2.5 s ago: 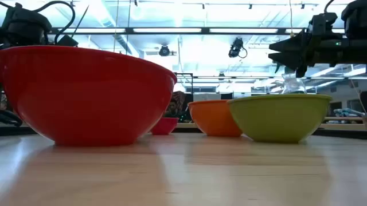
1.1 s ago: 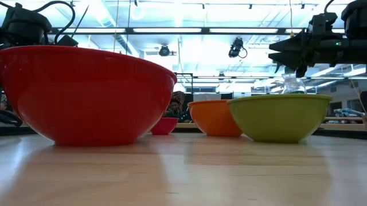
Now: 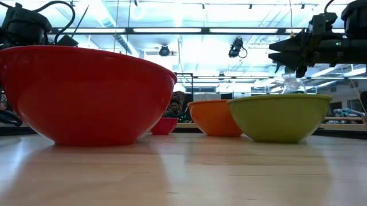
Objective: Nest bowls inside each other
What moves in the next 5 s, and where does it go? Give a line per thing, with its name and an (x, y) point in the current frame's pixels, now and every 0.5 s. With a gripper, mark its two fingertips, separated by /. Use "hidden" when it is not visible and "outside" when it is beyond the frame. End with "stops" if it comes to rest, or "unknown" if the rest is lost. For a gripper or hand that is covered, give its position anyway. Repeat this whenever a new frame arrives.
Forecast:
orange bowl: (222, 118) (222, 118) (222, 118) (222, 118) (222, 118) (222, 118) (222, 118) (220, 117) (217, 117) (202, 80) (171, 52)
green bowl: (279, 117) (279, 117) (279, 117) (279, 117) (279, 117) (279, 117) (279, 117) (283, 117) (287, 117) stops
robot's left gripper: (101, 87)/(101, 86) (103, 59)/(104, 56) (98, 41)/(98, 37) (104, 42)/(105, 39) (103, 56)/(110, 47) (102, 58)/(111, 47) (100, 59)/(110, 49) (103, 56)/(111, 45) (104, 57)/(112, 45) (102, 59)/(111, 48) (105, 56)/(113, 45)
robot's right gripper: (269, 48)/(268, 56) (268, 50)/(270, 57) (276, 24)/(274, 37) (245, 23)/(248, 34) (243, 72)/(251, 76) (246, 82)/(261, 88) (247, 107)/(259, 111) (250, 119)/(254, 120) (242, 115)/(242, 115) (220, 88)/(220, 88) (195, 67)/(195, 67)

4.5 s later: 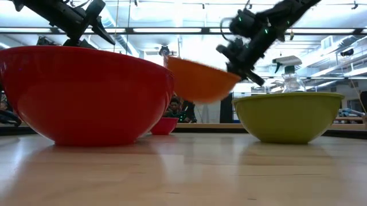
orange bowl: (202, 80) (171, 52) hidden hidden hidden hidden hidden hidden hidden hidden hidden
green bowl: (287, 117) (287, 117) (287, 117) (287, 117) (287, 117) (287, 117) (288, 114) (288, 106) (296, 107) (306, 116) (306, 116)
robot's left gripper: (102, 59)/(111, 48) (105, 56)/(113, 45) (108, 52)/(115, 40) (108, 52)/(115, 40) (103, 60)/(111, 48) (105, 70)/(115, 59) (110, 72)/(120, 61) stops
robot's right gripper: (220, 88)/(220, 88) (195, 67)/(195, 67) (158, 61)/(158, 62) (135, 83)/(135, 83) (129, 84)/(137, 89) (192, 71)/(198, 75) (242, 88)/(245, 90) (259, 107)/(261, 108) (264, 113)/(265, 114) (259, 99)/(259, 103) (279, 102)/(272, 107)

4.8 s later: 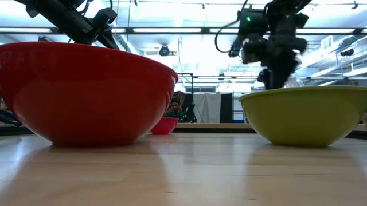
green bowl: (306, 116) (305, 116) (305, 116) (271, 117) (197, 51) hidden hidden hidden hidden hidden hidden
robot's left gripper: (110, 73)/(120, 61) (110, 73)/(120, 61) (110, 73)/(120, 61) (111, 72)/(120, 61) (122, 51)/(128, 37) (118, 40)/(123, 25) (106, 54)/(113, 41) (102, 59)/(110, 47) (102, 59)/(110, 47) (102, 59)/(110, 47) (106, 72)/(115, 61)
robot's right gripper: (273, 97)/(268, 103) (279, 100)/(270, 106) (281, 115)/(277, 116) (269, 111)/(269, 111) (209, 55)/(209, 56) (137, 56)/(138, 57) (126, 89)/(127, 90) (122, 64)/(129, 73) (129, 48)/(135, 58) (136, 55)/(142, 63) (164, 61)/(170, 67)

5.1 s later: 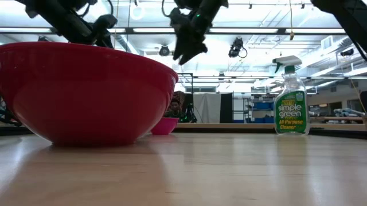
robot's left gripper: (107, 77)/(117, 67) (111, 79)/(121, 69) (109, 79)/(121, 70) (108, 97)/(120, 91) (105, 108)/(117, 103) (97, 128)/(106, 127) (107, 128)/(107, 128) (114, 87)/(114, 87) (115, 60)/(115, 60) (98, 57)/(98, 57) (97, 93)/(97, 93)
robot's right gripper: (173, 59)/(178, 64) (185, 68)/(191, 74) (198, 72)/(204, 78) (201, 72)/(207, 80) (198, 70)/(205, 78) (191, 64)/(198, 72) (191, 64)/(198, 72) (194, 68)/(201, 76) (201, 70)/(207, 78) (205, 64)/(211, 71) (200, 60)/(207, 68)

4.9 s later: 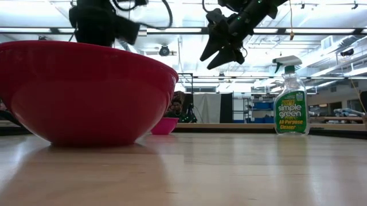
small pink bowl: (161, 126) (161, 126) (161, 126) (161, 126) (161, 126) (161, 126) (161, 126) (161, 126) (163, 126) (170, 126) (172, 119)
robot's left gripper: (97, 87)/(97, 86) (101, 98)/(101, 98) (112, 67)/(113, 64) (93, 88)/(93, 88) (98, 76)/(99, 75) (96, 68)/(101, 63) (98, 63)/(105, 56) stops
robot's right gripper: (201, 61)/(207, 68) (198, 57)/(204, 65) (185, 72)/(192, 79) (174, 78)/(180, 84) (177, 80)/(184, 86) (181, 84)/(188, 90) (171, 103)/(179, 108) (172, 114)/(181, 115) (173, 120)/(181, 122) (178, 125)/(183, 126) (182, 124)/(182, 124)

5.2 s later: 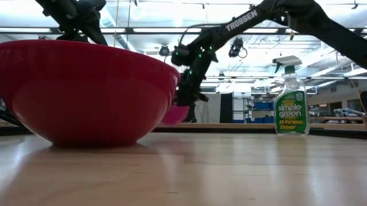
large red bowl: (84, 93) (84, 93) (88, 93) (91, 94) (95, 94) (95, 94) (99, 96) stops
robot's left gripper: (98, 62)/(106, 55) (106, 51)/(113, 41) (102, 41)/(108, 32) (103, 41)/(108, 32) (103, 41)/(108, 32) (103, 43)/(108, 33) (104, 46)/(110, 37) (104, 46)/(110, 38) (107, 28)/(109, 17) (101, 38)/(101, 24) (101, 62)/(102, 49)
robot's right gripper: (178, 114)/(178, 115) (163, 80)/(163, 80) (136, 64)/(137, 64) (137, 92)/(138, 93) (134, 88)/(137, 94) (147, 64)/(151, 70) (144, 102)/(144, 102) (153, 58)/(156, 62) (178, 38)/(181, 44) (235, 46)/(236, 53) (260, 56)/(260, 64)

